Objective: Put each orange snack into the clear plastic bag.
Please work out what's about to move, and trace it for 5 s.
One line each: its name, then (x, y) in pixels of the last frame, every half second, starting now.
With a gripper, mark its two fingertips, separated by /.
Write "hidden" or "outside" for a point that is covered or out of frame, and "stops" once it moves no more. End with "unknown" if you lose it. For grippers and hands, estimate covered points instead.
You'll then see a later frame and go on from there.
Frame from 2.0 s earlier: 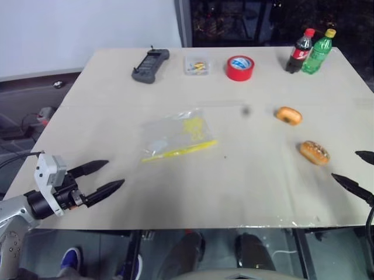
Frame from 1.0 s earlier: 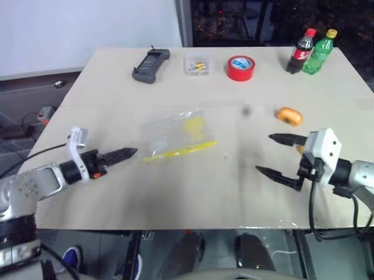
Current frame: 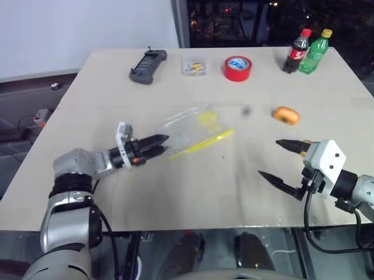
clear plastic bag with yellow zipper: (193, 129) (203, 127) (206, 124) (208, 124) (220, 122) (224, 119) (225, 113) (224, 114) (222, 106) (220, 107) (219, 107)
orange bread roll with sesame: (312, 152) (314, 153) (314, 153) (314, 153) (317, 154) (314, 153) (307, 149) (303, 147) stops
plain orange bread roll: (286, 115) (289, 117) (289, 117) (289, 117) (291, 118) (288, 117) (282, 114) (278, 113) stops
left gripper: (169, 136)/(168, 148) (184, 131)/(176, 143) (186, 124)/(178, 138) (187, 122)/(177, 135) (198, 121)/(195, 129) (207, 120)/(205, 123) (216, 110)/(214, 113) (203, 110)/(201, 112) (195, 103)/(203, 118) (200, 100)/(209, 112) (206, 107)/(208, 109)
right gripper: (258, 171)/(275, 142) (258, 169)/(276, 140) (255, 168)/(273, 139) (254, 169)/(272, 141) (251, 170)/(270, 142) (243, 156)/(261, 132) (230, 121)/(245, 107) (233, 113)/(235, 110) (227, 99)/(228, 97) (219, 99)/(221, 96) (217, 98)/(219, 96)

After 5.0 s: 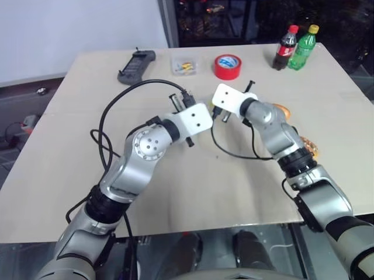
clear plastic bag with yellow zipper: (219, 107) (216, 109) (214, 111) (213, 114) (208, 118) (202, 127) (200, 117) (199, 110) (201, 112) (203, 114) (205, 120)
orange bread roll with sesame: (304, 146) (304, 146) (304, 146) (304, 146) (304, 146) (304, 146) (304, 146) (306, 147) (300, 147) (273, 140) (222, 126)
left gripper: (206, 107)/(208, 109) (196, 108)/(198, 111) (191, 111)/(192, 113) (191, 117)/(193, 119) (193, 128)/(195, 131) (191, 135)/(192, 138) (182, 123)/(183, 125) (185, 119)/(186, 121) (188, 120)/(189, 123) (190, 121)/(191, 124) (195, 131)/(196, 134)
right gripper: (217, 98)/(219, 96) (214, 106)/(225, 98) (206, 106)/(219, 100) (204, 112)/(207, 110) (220, 113)/(223, 110) (209, 129)/(212, 127) (215, 127)/(223, 102) (257, 137)/(273, 117) (292, 150)/(308, 139) (267, 140)/(278, 133) (218, 127)/(228, 120)

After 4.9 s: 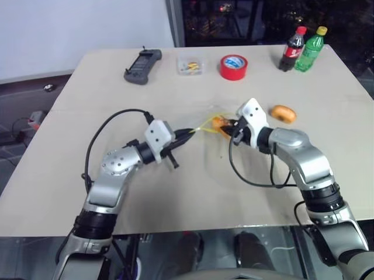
clear plastic bag with yellow zipper: (206, 118) (204, 126) (204, 121) (203, 123) (203, 123) (201, 123) (198, 123) (197, 123) (194, 128) (195, 130) (193, 128)
orange bread roll with sesame: (224, 127) (215, 124) (219, 124) (213, 123) (212, 123) (211, 123) (210, 123) (210, 122) (200, 125) stops
plain orange bread roll: (283, 114) (280, 113) (280, 113) (278, 112) (277, 112) (267, 118) (236, 128) (212, 133) (203, 133) (198, 135) (195, 133)
left gripper: (194, 129)/(195, 132) (197, 142)/(198, 145) (193, 132)/(194, 135) (186, 127)/(188, 129) (186, 127)/(188, 130) (185, 126)/(187, 129) (186, 126)/(188, 128) (189, 128)/(190, 131) (192, 138)/(193, 141) (182, 131)/(183, 134) (177, 125)/(179, 127)
right gripper: (220, 128)/(229, 120) (213, 125)/(222, 118) (209, 125)/(224, 115) (257, 106)/(278, 94) (266, 111)/(280, 102) (260, 120)/(270, 112) (229, 130)/(240, 123) (207, 136)/(218, 129) (200, 136)/(209, 128) (201, 138)/(214, 121) (219, 142)/(227, 121)

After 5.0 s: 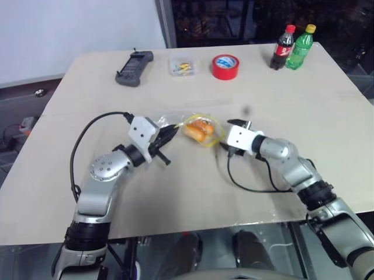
clear plastic bag with yellow zipper: (193, 128) (199, 118) (217, 87) (213, 122) (212, 123) (212, 123) (212, 124) (213, 123) (209, 116) (207, 119) (206, 121)
orange bread roll with sesame: (202, 127) (207, 117) (236, 92) (222, 121) (223, 122) (224, 124) (225, 125) (224, 124) (218, 124) (215, 127) (214, 129)
plain orange bread roll: (195, 133) (200, 121) (219, 94) (210, 121) (211, 123) (212, 124) (213, 125) (208, 125) (201, 120) (198, 122) (199, 123)
left gripper: (177, 125)/(179, 127) (178, 116)/(179, 118) (193, 69)/(195, 72) (198, 121)/(199, 123) (199, 123)/(200, 125) (200, 125)/(202, 127) (202, 125)/(203, 128) (190, 119)/(192, 121) (182, 100)/(183, 103) (181, 100)/(183, 103) (183, 104)/(184, 107)
right gripper: (219, 142)/(227, 121) (221, 120)/(224, 114) (254, 66)/(255, 62) (244, 134)/(251, 118) (227, 131)/(231, 120) (211, 129)/(212, 123) (205, 128)/(206, 124) (254, 127)/(255, 123) (257, 112)/(261, 105) (226, 121)/(233, 109) (213, 126)/(219, 115)

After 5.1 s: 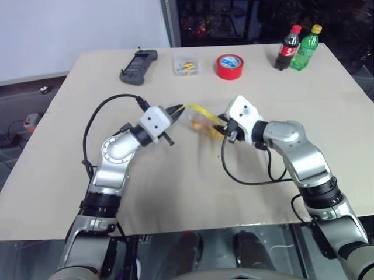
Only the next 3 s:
clear plastic bag with yellow zipper: (206, 121) (207, 121) (207, 121) (210, 113) (220, 88) (223, 116) (226, 134)
orange bread roll with sesame: (214, 129) (215, 129) (217, 129) (223, 118) (235, 96) (239, 115) (243, 127)
plain orange bread roll: (199, 124) (199, 123) (200, 124) (204, 118) (216, 97) (221, 114) (225, 125)
left gripper: (183, 105)/(185, 108) (184, 104)/(186, 107) (184, 105)/(186, 108) (187, 98)/(189, 101) (195, 69)/(196, 72) (194, 111)/(200, 123) (184, 132)/(197, 155)
right gripper: (212, 126)/(217, 116) (216, 125)/(219, 119) (219, 123)/(221, 119) (237, 109)/(238, 106) (257, 75)/(259, 72) (250, 124)/(257, 112) (252, 160)/(265, 136)

